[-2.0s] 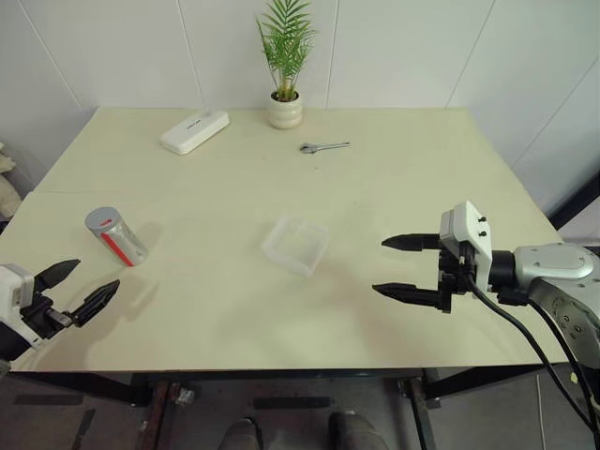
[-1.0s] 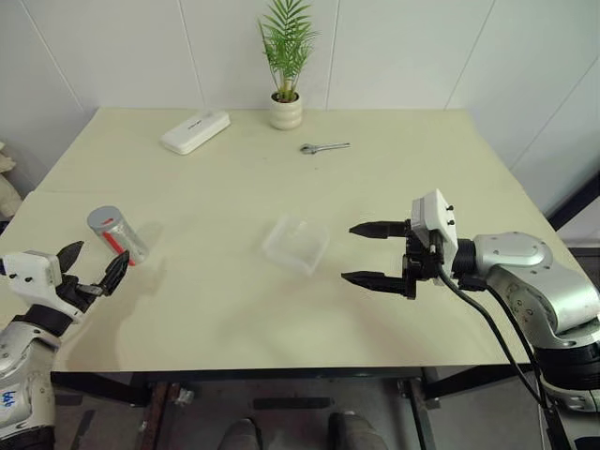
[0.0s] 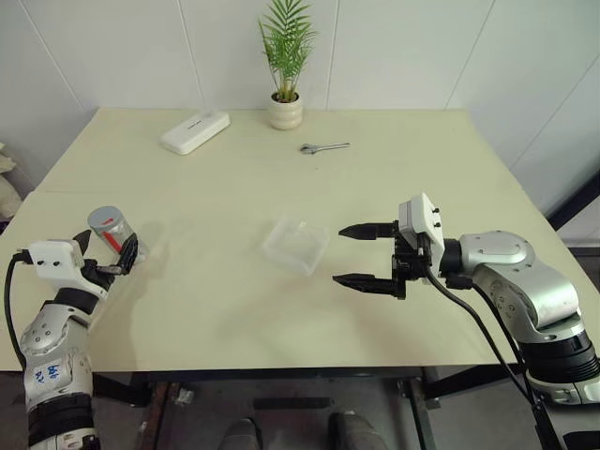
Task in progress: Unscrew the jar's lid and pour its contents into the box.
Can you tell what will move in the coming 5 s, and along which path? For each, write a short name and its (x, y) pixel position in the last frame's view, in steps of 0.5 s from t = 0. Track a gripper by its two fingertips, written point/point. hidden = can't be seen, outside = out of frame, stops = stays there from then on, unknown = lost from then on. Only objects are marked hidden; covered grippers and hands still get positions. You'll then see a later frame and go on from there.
silver jar with red stripe: (120, 238) (120, 238) (122, 237) (136, 238) (192, 232) (254, 229) (277, 229) (278, 229) (277, 228) (278, 229) (282, 237)
gray lid with red arrow: (104, 218) (104, 218) (105, 217) (123, 219) (183, 211) (251, 205) (277, 205) (278, 203) (277, 202) (277, 203) (282, 212)
left gripper: (92, 229)/(135, 233) (98, 226)/(142, 228) (101, 228)/(134, 225) (118, 228)/(149, 227) (183, 219)/(204, 227) (256, 213)/(264, 231) (281, 214)/(286, 236) (283, 212)/(287, 235) (281, 211)/(286, 234) (283, 212)/(288, 236) (290, 218)/(293, 244)
right gripper: (337, 233)/(332, 278) (337, 225)/(332, 271) (337, 221)/(330, 264) (336, 219)/(328, 262) (313, 195)/(292, 234) (285, 170)/(249, 205) (280, 170)/(241, 202) (286, 174)/(248, 204) (283, 178)/(249, 205) (275, 185)/(253, 209) (273, 193)/(257, 223)

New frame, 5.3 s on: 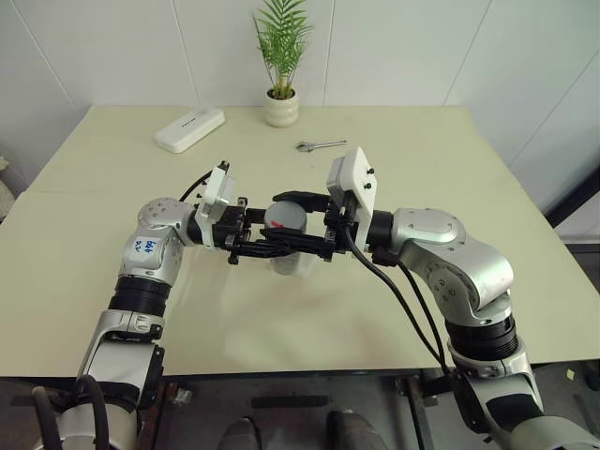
silver jar with red stripe: (285, 241) (284, 243) (281, 246) (278, 245) (274, 244) (273, 244) (275, 243) (273, 242) (272, 241) (277, 235) (281, 235)
gray lid with red arrow: (285, 217) (284, 220) (281, 222) (277, 221) (273, 220) (273, 219) (274, 219) (272, 218) (269, 217) (274, 210) (279, 210)
left gripper: (293, 221)/(296, 249) (292, 223)/(294, 251) (289, 226)/(291, 255) (286, 225)/(288, 255) (283, 223)/(285, 253) (283, 222)/(285, 251) (284, 222)/(288, 250) (282, 221)/(287, 248) (281, 220)/(286, 246) (285, 216)/(290, 242) (289, 216)/(292, 242)
right gripper: (272, 198)/(260, 232) (270, 199)/(258, 234) (259, 201)/(244, 247) (252, 199)/(236, 251) (249, 194)/(233, 247) (247, 188)/(232, 239) (251, 183)/(237, 231) (267, 182)/(252, 229) (282, 181)/(268, 228) (256, 178)/(241, 228) (244, 181)/(229, 231)

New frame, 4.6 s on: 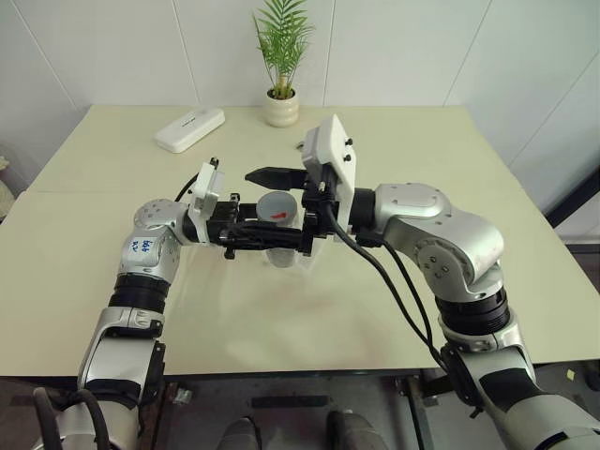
silver jar with red stripe: (279, 233) (281, 235) (281, 237) (282, 240) (283, 243) (280, 245) (274, 244) (275, 248) (279, 246) stops
gray lid with red arrow: (277, 208) (279, 211) (280, 213) (281, 216) (282, 219) (279, 221) (273, 220) (273, 225) (278, 222) (280, 217) (281, 217)
left gripper: (287, 215)/(292, 241) (290, 217)/(292, 243) (290, 218)/(292, 247) (291, 221)/(293, 250) (292, 224)/(294, 253) (289, 225)/(292, 254) (284, 223)/(289, 251) (285, 228)/(289, 256) (289, 226)/(293, 253) stops
right gripper: (245, 177)/(230, 228) (244, 182)/(229, 232) (242, 185)/(231, 233) (247, 187)/(237, 236) (253, 190)/(243, 238) (270, 194)/(260, 241) (288, 190)/(278, 237) (311, 182)/(297, 226) (300, 172)/(284, 217) (254, 185)/(242, 232) (253, 183)/(240, 230)

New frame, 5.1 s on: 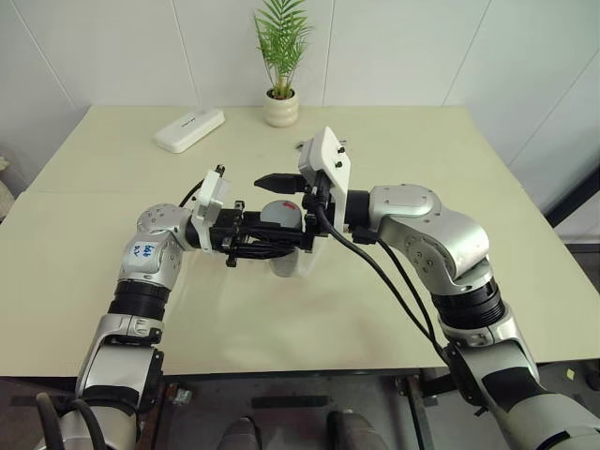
right gripper: (253, 183)/(240, 230) (273, 186)/(259, 232) (293, 189)/(278, 234) (315, 190)/(299, 234) (322, 173)/(303, 216) (297, 154)/(276, 199) (265, 175)/(250, 221) (265, 182)/(251, 228) (273, 187)/(260, 234) (278, 190)/(265, 237) (277, 195)/(265, 236)

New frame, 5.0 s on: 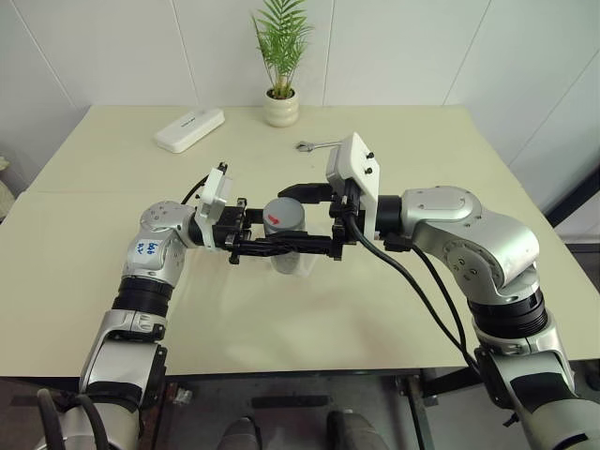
silver jar with red stripe: (285, 239) (285, 239) (285, 239) (285, 239) (285, 240) (285, 246) (275, 246) (251, 222) (233, 199) (231, 187) (257, 181)
gray lid with red arrow: (284, 215) (283, 215) (283, 215) (284, 215) (283, 215) (289, 197) (315, 187) (355, 225) (383, 261) (386, 266) (391, 269)
left gripper: (293, 219)/(298, 247) (293, 219)/(298, 247) (293, 219)/(298, 247) (293, 219)/(298, 247) (293, 220)/(297, 248) (293, 227)/(297, 255) (284, 229)/(288, 254) (259, 205)/(266, 229) (240, 183)/(250, 204) (236, 171)/(248, 193) (264, 170)/(269, 196)
right gripper: (277, 195)/(265, 236) (277, 194)/(265, 232) (277, 194)/(266, 231) (277, 195)/(266, 229) (276, 195)/(266, 229) (280, 176)/(272, 211) (308, 166)/(297, 198) (353, 209)/(338, 230) (388, 248)/(369, 262) (399, 240)/(373, 262) (397, 246)/(381, 289)

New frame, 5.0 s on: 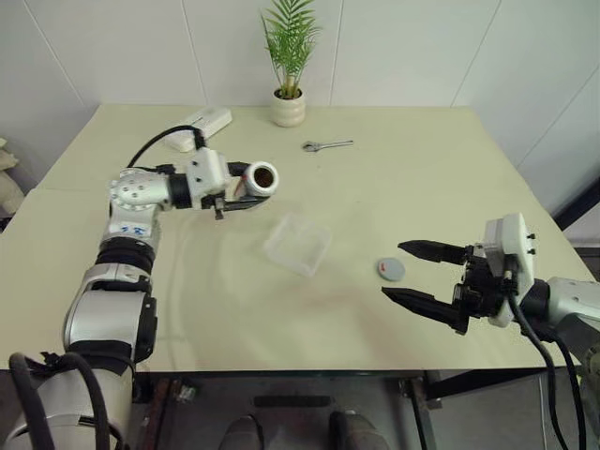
silver jar with red stripe: (257, 181) (285, 203) (299, 178) (306, 175) (313, 172) (279, 166) (233, 165) (214, 179) (272, 180) (310, 174) (314, 172)
left gripper: (264, 170)/(269, 196) (298, 193)/(288, 212) (307, 177)/(316, 188) (314, 175)/(322, 187) (322, 173)/(329, 186) (285, 159)/(296, 169) (230, 152)/(248, 159) (210, 163)/(228, 170) (284, 169)/(279, 187) (318, 174)/(328, 183) (323, 172)/(330, 184)
right gripper: (397, 246)/(381, 289) (409, 248)/(390, 292) (398, 243)/(379, 287) (395, 238)/(376, 281) (392, 233)/(374, 276) (392, 232)/(374, 275) (392, 231)/(376, 275) (393, 226)/(379, 271) (395, 224)/(380, 268) (393, 227)/(376, 269) (392, 227)/(374, 270)

